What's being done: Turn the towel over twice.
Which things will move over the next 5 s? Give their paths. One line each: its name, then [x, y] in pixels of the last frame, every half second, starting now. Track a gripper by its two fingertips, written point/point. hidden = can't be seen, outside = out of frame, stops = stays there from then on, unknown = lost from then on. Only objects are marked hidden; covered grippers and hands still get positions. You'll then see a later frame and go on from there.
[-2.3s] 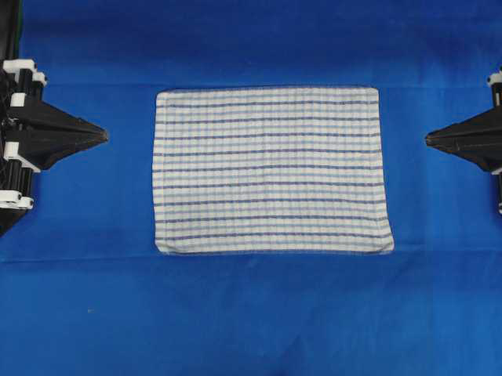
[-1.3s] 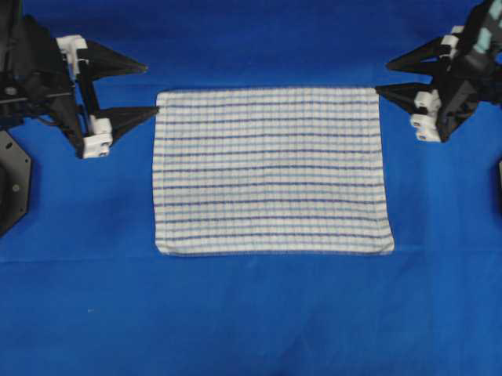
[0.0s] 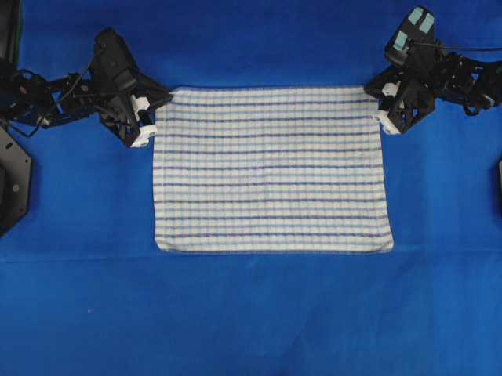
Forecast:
blue-striped white towel: [270, 171] [270, 140] [270, 91] [272, 31] [275, 32] [273, 93] [269, 145] [268, 166] [267, 173] stops
robot's left gripper: [166, 93]/[168, 97] [168, 82]/[170, 86] [155, 7]/[157, 11] outside outside [159, 128]/[160, 133] [160, 208]/[160, 213] [160, 239]/[159, 243] [163, 222]/[159, 254] [161, 192]/[152, 239] [118, 146]/[111, 196]
robot's right gripper: [366, 93]/[373, 82] [366, 79]/[374, 68] [393, 1]/outside outside outside [399, 133]/[404, 120] [386, 222]/[389, 209] [379, 247]/[382, 233] [376, 258]/[381, 223] [383, 222]/[381, 170] [424, 171]/[426, 117]

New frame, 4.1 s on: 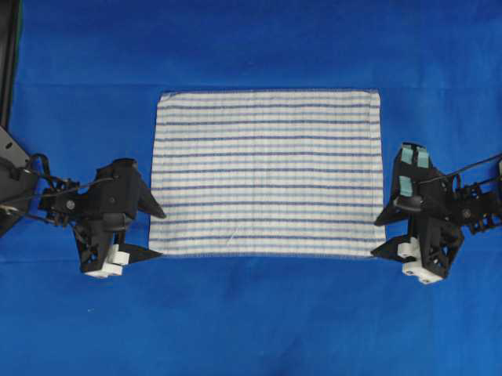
blue-striped white towel: [267, 174] [267, 174] [267, 174] [267, 174] [267, 174] [267, 174] [268, 174] [268, 170] [269, 165] [272, 131] [276, 73]
robot's left gripper: [164, 216]/[158, 259] [155, 180]/[147, 227] [113, 142]/[107, 193] [109, 139]/[103, 190] [129, 102]/[135, 148] [153, 77]/[167, 115] [161, 74]/[178, 107] [166, 90]/[171, 100] [167, 93]/[169, 97] [168, 38]/[171, 42] outside
robot's right gripper: [374, 263]/[379, 218] [391, 206]/[389, 153] [426, 171]/[427, 118] [426, 172]/[427, 120] [403, 134]/[415, 88] [376, 104]/[398, 69] [362, 106]/[384, 75] [371, 97]/[378, 87] [370, 96]/[377, 86] [394, 31]/[404, 21] outside

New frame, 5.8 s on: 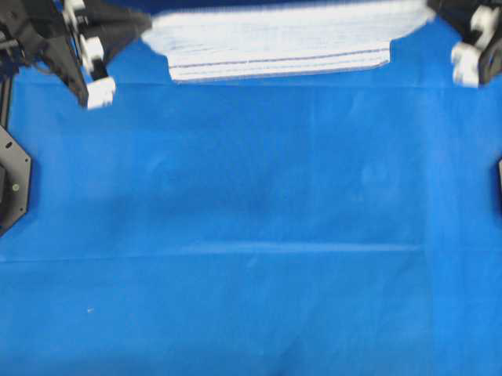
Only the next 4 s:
blue-striped white towel: [282, 41] [274, 115] [270, 162] [270, 167] [270, 171] stops
robot's left gripper: [151, 25]/[153, 31] [153, 156]/[153, 162] [155, 233]/[154, 239] [158, 244]/[158, 249] [161, 225]/[155, 267] [164, 180]/[155, 231] [127, 105]/[126, 163] [117, 102]/[116, 160] [87, 111]/[86, 166]
robot's right gripper: [427, 16]/[438, 2] [395, 159]/[401, 147] [388, 240]/[393, 227] [388, 247]/[393, 234] [380, 256]/[395, 214] [374, 211]/[383, 161] [422, 146]/[435, 87] [427, 139]/[441, 82] [458, 130]/[472, 79]

